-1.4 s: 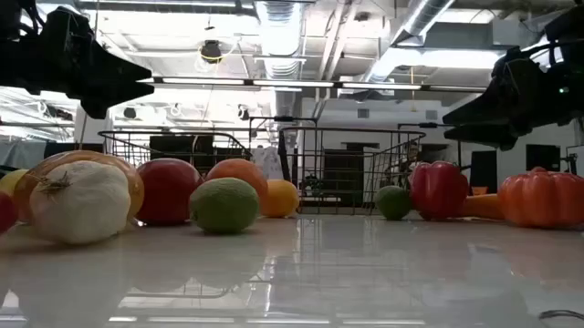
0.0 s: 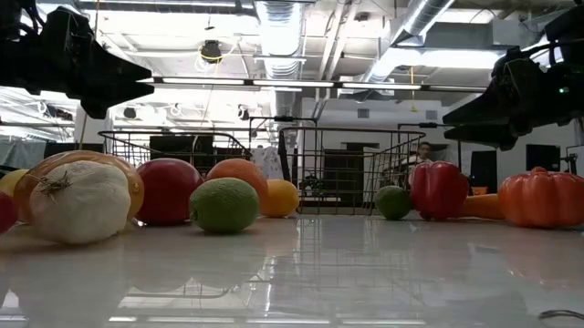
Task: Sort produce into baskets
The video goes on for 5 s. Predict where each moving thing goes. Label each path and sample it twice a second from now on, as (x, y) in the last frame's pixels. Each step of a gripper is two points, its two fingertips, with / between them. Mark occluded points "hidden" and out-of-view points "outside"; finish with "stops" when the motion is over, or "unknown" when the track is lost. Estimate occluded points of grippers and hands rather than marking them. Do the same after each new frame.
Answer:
robot's left gripper: (153, 89)/(150, 76) (153, 89)/(150, 76) (153, 89)/(150, 76) (153, 89)/(150, 76) (153, 89)/(150, 75) (153, 90)/(151, 71) (152, 93)/(150, 67) (153, 63)/(149, 35) (145, 28)/outside outside (147, 25)/outside
robot's right gripper: (443, 125)/(445, 139) (443, 125)/(445, 139) (443, 125)/(445, 139) (443, 125)/(445, 139) (443, 125)/(445, 139) (443, 125)/(445, 139) (443, 126)/(445, 139) (438, 79)/(439, 111) (438, 65)/(438, 104) (429, 16)/(435, 56) (444, 60)/(467, 84)

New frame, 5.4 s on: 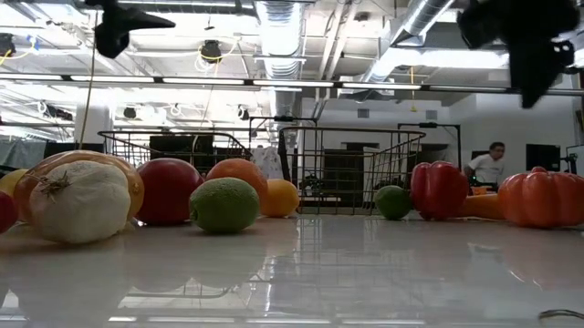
orange pumpkin: (544, 198) (544, 198) (542, 198) (538, 197) (437, 86) (353, 85) (344, 88) (347, 89) (350, 95) (339, 85) (338, 83)
robot's left gripper: (178, 23)/outside (184, 23)/outside (182, 35)/(189, 3) (180, 30)/outside (177, 5)/outside (177, 7)/outside (178, 10)/outside (177, 12)/outside (179, 9)/outside (178, 12)/outside (180, 14)/outside
robot's right gripper: (518, 95)/(528, 111) (552, 128)/(544, 140) (553, 178)/(537, 177) (549, 201)/(531, 193) (460, 64)/(454, 104) (337, 69)/(356, 91) (340, 74)/(360, 93) (344, 75)/(363, 95) (346, 83)/(365, 103) (336, 67)/(352, 93) (335, 63)/(352, 93)

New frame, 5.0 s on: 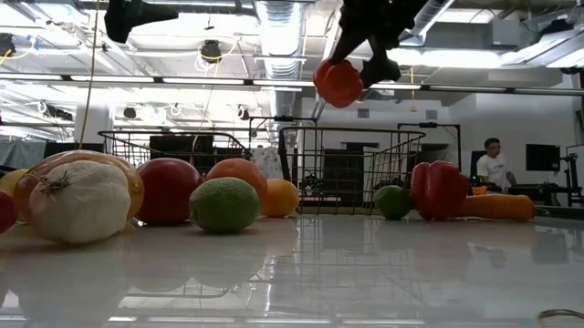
orange pumpkin: (338, 83) (349, 94) (350, 94) (350, 95) (348, 104) (335, 146) (323, 188) (319, 191) stops
robot's left gripper: (180, 14)/outside (179, 18)/outside (183, 25)/outside (239, 64)/(253, 35) (299, 91)/(318, 67) (306, 103)/(327, 80) (295, 91)/(313, 67) (257, 62)/(271, 38) (228, 55)/(240, 26) (213, 50)/(226, 23) (213, 50)/(226, 22)
robot's right gripper: (335, 63)/(352, 93) (347, 77)/(363, 101) (353, 89)/(368, 107) (350, 85)/(363, 101) (351, 86)/(359, 95) (336, 73)/(344, 76) (358, 64)/(366, 75) (428, 75)/(441, 92) (454, 138)/(469, 149) (446, 144)/(464, 163) (428, 157)/(447, 170)

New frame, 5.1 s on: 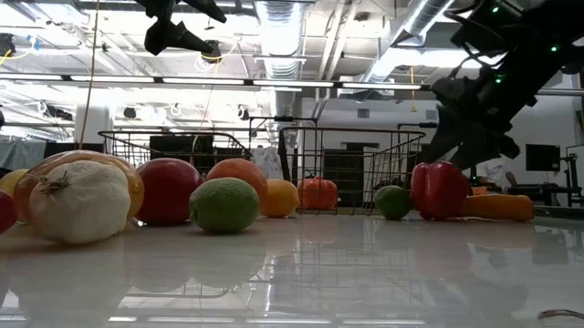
red bell pepper: (439, 190) (436, 190) (439, 165) (385, 79) (379, 121) (354, 178) (351, 193) stops
dark green lime: (393, 202) (391, 202) (382, 202) (396, 202) (398, 202) (399, 202) (400, 202) (400, 202) (392, 202) (384, 201) (379, 200)
robot's left gripper: (213, 51)/(226, 23) (213, 51)/(226, 23) (212, 52)/(226, 25) (213, 51)/(227, 22) (215, 48)/(228, 19) (216, 46)/(228, 14) (216, 47)/(228, 16) (216, 46)/(227, 15) (206, 58)/(219, 29) (203, 62)/(215, 34) (203, 62)/(215, 34)
robot's right gripper: (425, 160)/(442, 172) (423, 167)/(430, 173) (430, 155)/(432, 158) (376, 55)/(377, 60) (370, 68)/(372, 74) (382, 64)/(392, 98) (412, 120)/(431, 140) (403, 174)/(433, 190) (373, 184)/(407, 192) (369, 196)/(397, 202) (369, 191)/(389, 200)

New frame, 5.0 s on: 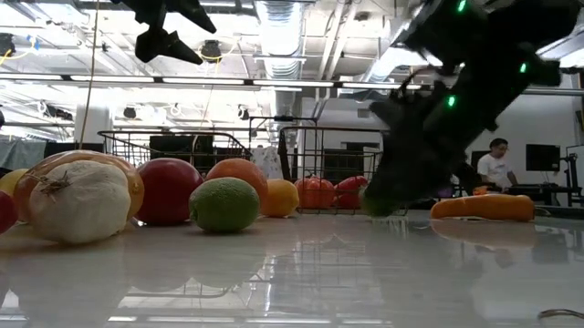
dark green lime: (379, 200) (322, 66) (305, 24) (303, 15) (301, 15) (290, 22) (231, 69) hidden hidden hidden hidden
robot's left gripper: (203, 62)/(215, 34) (222, 45)/(222, 14) (275, 25)/(275, 10) (308, 18)/(309, 12) (306, 17)/(307, 13) (303, 20)/(305, 16) (232, 65)/(235, 64) (186, 111)/(198, 111) (188, 113)/(200, 105) (207, 102)/(221, 90) (204, 81)/(218, 65)
robot's right gripper: (369, 191)/(389, 200) (317, 37)/(329, 65) outside/(308, 33) outside/(309, 33) outside/(309, 33) outside/(307, 38) (322, 5)/(333, 55) (329, 21)/(343, 68) (441, 72)/(457, 106) (500, 167)/(516, 171) (489, 199)/(501, 197)

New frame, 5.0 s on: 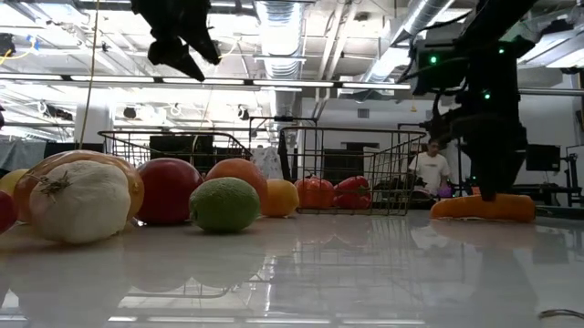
orange carrot: (484, 208) (466, 188) (389, 89) (330, 106) (327, 201) stops
golden brown potato: (78, 190) (78, 190) (78, 190) (78, 190) (78, 190) (78, 190) (85, 184) (94, 184) (102, 165) (202, 118) (300, 87)
robot's left gripper: (204, 81)/(218, 65) (200, 77)/(214, 63) (206, 75)/(221, 62) (218, 62)/(228, 30) (160, 32)/outside (87, 112)/(54, 58) (102, 169)/(61, 163) (110, 170)/(76, 170) (109, 162)/(81, 160) (199, 92)/(192, 81) (293, 84)/(302, 75)
robot's right gripper: (489, 199)/(501, 197) (511, 209)/(513, 208) (397, 86)/(402, 109) (330, 87)/(344, 105) (340, 57)/(354, 84) (376, 28)/(383, 54) (384, 28)/(389, 55) (382, 31)/(389, 55) (381, 30)/(388, 54) (380, 33)/(388, 56) (383, 30)/(393, 56)

